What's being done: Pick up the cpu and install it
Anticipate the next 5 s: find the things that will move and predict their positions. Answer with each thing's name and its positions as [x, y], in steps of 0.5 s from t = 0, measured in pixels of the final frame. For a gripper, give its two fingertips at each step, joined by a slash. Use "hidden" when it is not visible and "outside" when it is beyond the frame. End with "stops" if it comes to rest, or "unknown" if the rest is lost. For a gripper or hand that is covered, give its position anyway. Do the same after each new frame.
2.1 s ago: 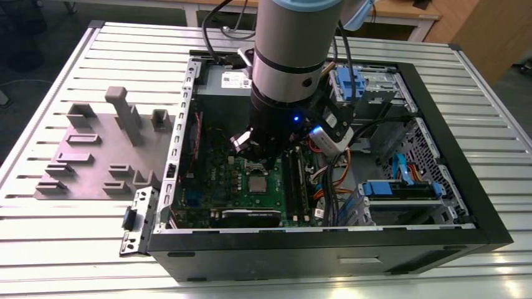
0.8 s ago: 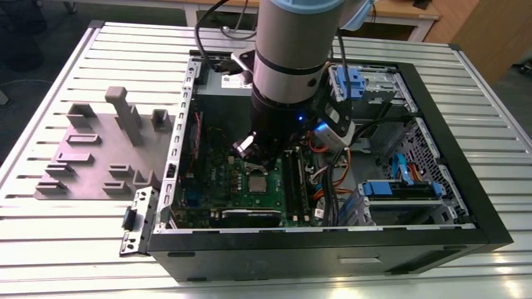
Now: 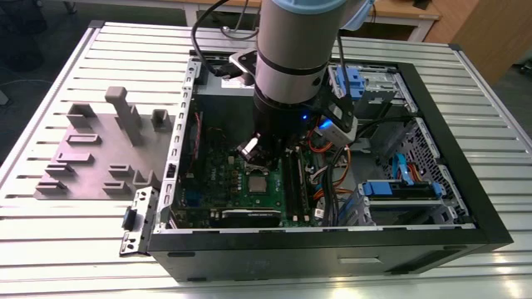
gripper: [273, 168]/[273, 169] [276, 168]/[275, 168] [277, 167]/[277, 167] [277, 167]/[277, 168] [277, 167]/[277, 168] [277, 168]/[276, 168] [277, 167]/[277, 167] [279, 160]/[279, 160] [283, 157]/[282, 157] stops

